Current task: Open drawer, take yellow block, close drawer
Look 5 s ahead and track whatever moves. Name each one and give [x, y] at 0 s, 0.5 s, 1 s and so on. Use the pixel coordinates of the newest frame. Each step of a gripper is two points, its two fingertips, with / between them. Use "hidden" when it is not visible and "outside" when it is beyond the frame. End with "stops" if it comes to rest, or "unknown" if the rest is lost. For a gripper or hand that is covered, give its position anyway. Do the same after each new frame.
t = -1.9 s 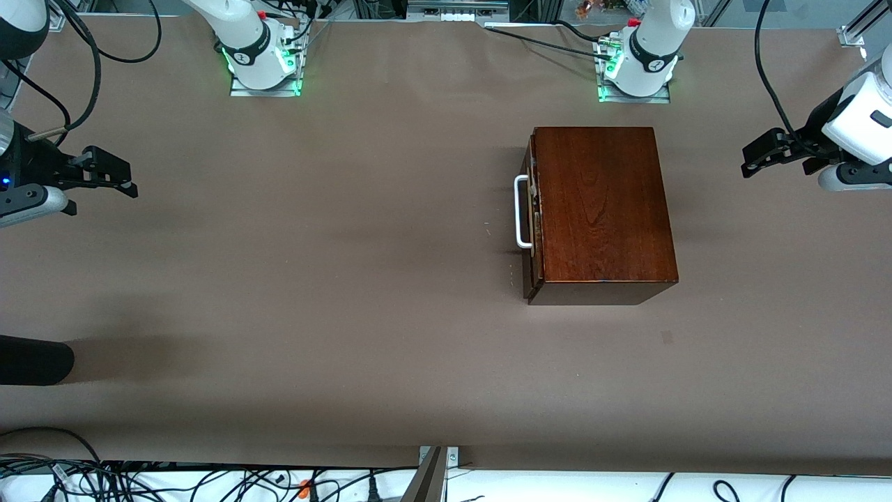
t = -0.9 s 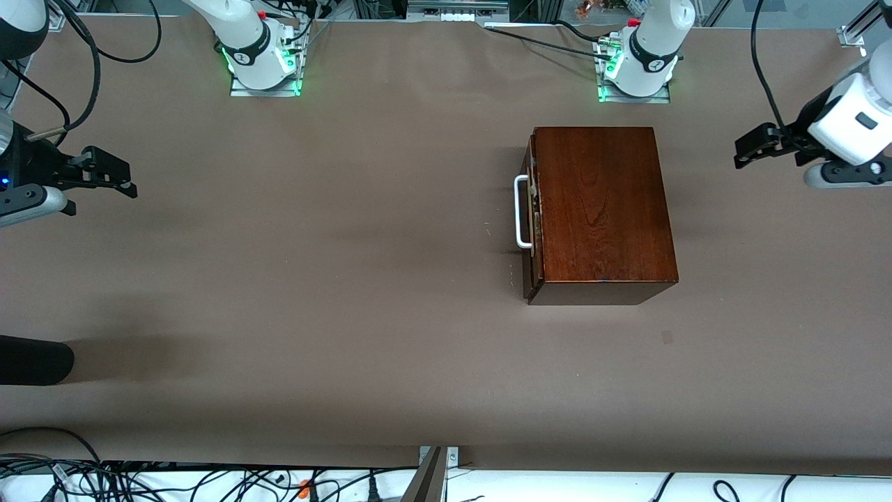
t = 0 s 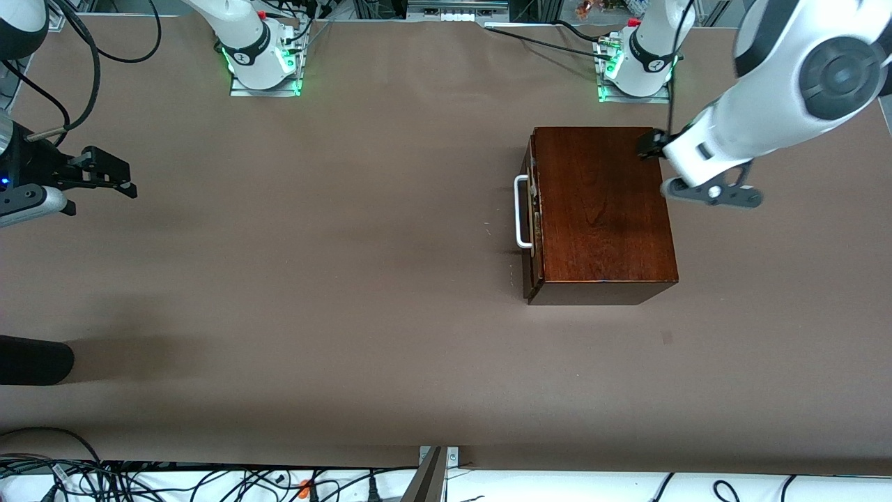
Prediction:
yellow block: hidden hidden hidden hidden hidden hidden hidden hidden [535, 201] [523, 201] [515, 201]
robot's left gripper: [644, 155]/[695, 163] [575, 175]/[623, 183] [503, 185]/[547, 189] [487, 197]/[528, 198] [488, 205]/[528, 205] [490, 210]/[529, 210] [483, 211]/[521, 210] [480, 213]/[517, 212] [465, 213]/[503, 213] [449, 209]/[487, 210] [442, 208]/[480, 210]

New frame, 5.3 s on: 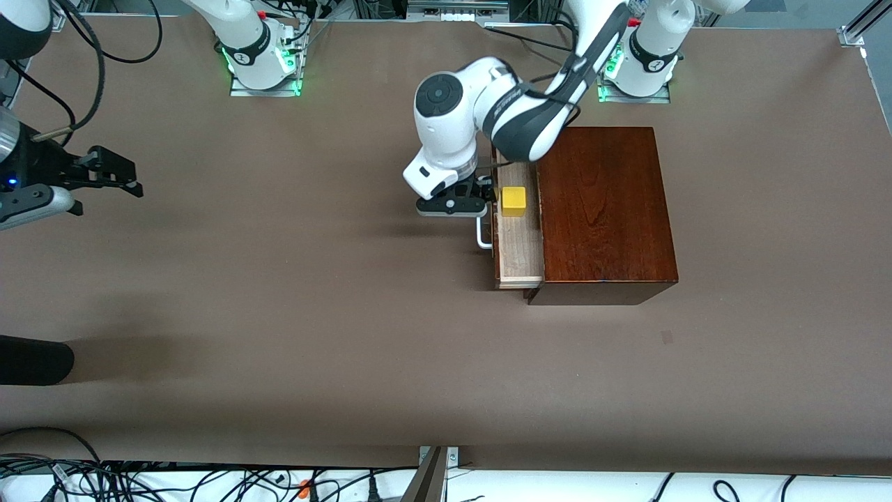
yellow block: [513, 201] [513, 201] [513, 201] [513, 201] [513, 201] [513, 201] [513, 201] [513, 201] [517, 184] [492, 182] [387, 220]
robot's left gripper: [442, 204]/[482, 204] [495, 183]/[543, 181] [598, 188]/[651, 189] [701, 172]/[759, 178] [751, 166]/[810, 167] [750, 158]/[808, 159] [749, 158]/[807, 159] [749, 158]/[807, 159] [749, 158]/[807, 159] [748, 157]/[806, 158] [736, 149]/[793, 161]
robot's right gripper: [86, 210]/[140, 193] [183, 216]/[233, 189] [324, 203]/[360, 165] [451, 214]/[466, 176] [494, 207]/[499, 169] [516, 209]/[516, 173] [513, 211]/[513, 176] [513, 215]/[512, 182] [514, 206]/[513, 185] [502, 186]/[507, 161] [375, 244]/[393, 218]

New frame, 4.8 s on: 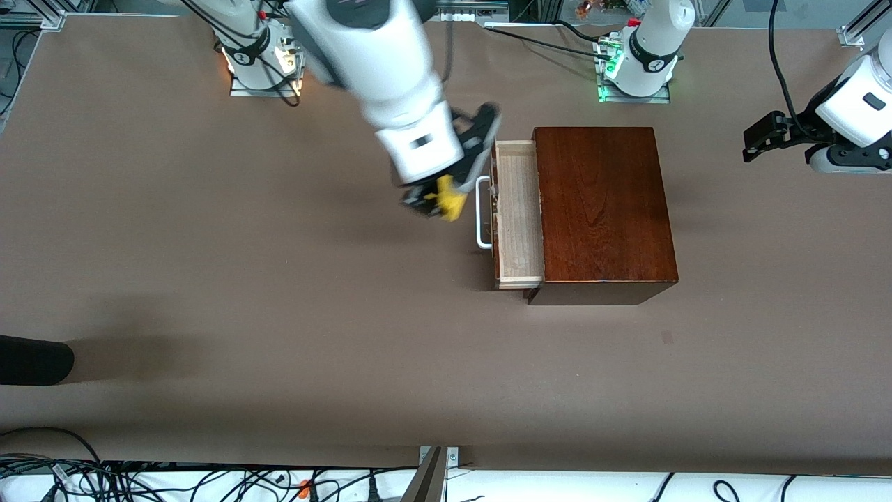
wooden drawer with white handle: [513, 213] [513, 213] [513, 213] [513, 213] [513, 213] [514, 213] [516, 213] [521, 213] [527, 213] stops
yellow block: [449, 199] [316, 244] [259, 251] [249, 257] [247, 265] stops
robot's left gripper: [747, 156]/[805, 158] [707, 143]/[749, 176] [590, 158]/[609, 202] [486, 171]/[490, 214] [467, 195]/[463, 233] [473, 203]/[467, 240] [480, 205]/[474, 241] [486, 204]/[480, 241] [504, 202]/[500, 241] [529, 210]/[528, 250] [518, 203]/[517, 244]
robot's right gripper: [441, 212]/[453, 186] [300, 257]/[321, 235] [227, 252]/[250, 240] [243, 262]/[264, 260] [233, 270]/[257, 269] [194, 249]/[235, 247] [147, 180]/[196, 176] [139, 185]/[189, 181] [128, 191]/[179, 187] stops

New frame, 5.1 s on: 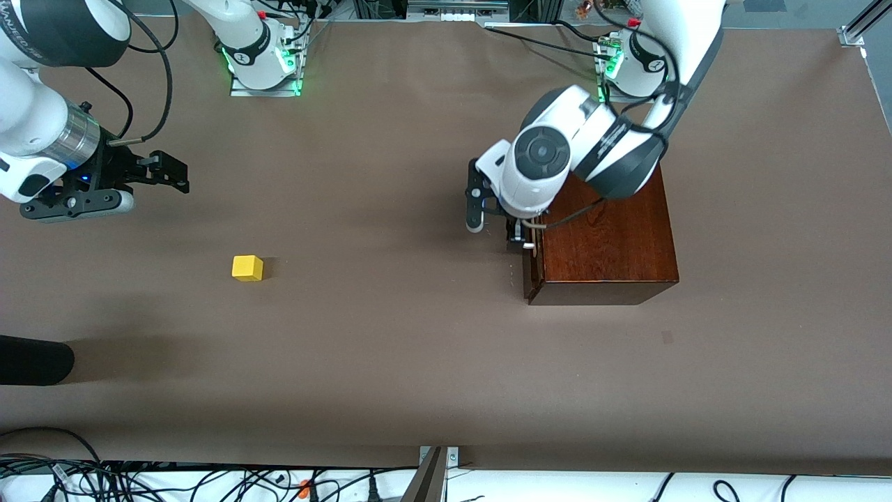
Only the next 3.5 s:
robot's left gripper: [512, 196]/[512, 237] [569, 171]/[584, 215] [651, 168]/[688, 206] [722, 155]/[778, 180] [739, 164]/[799, 169] stops

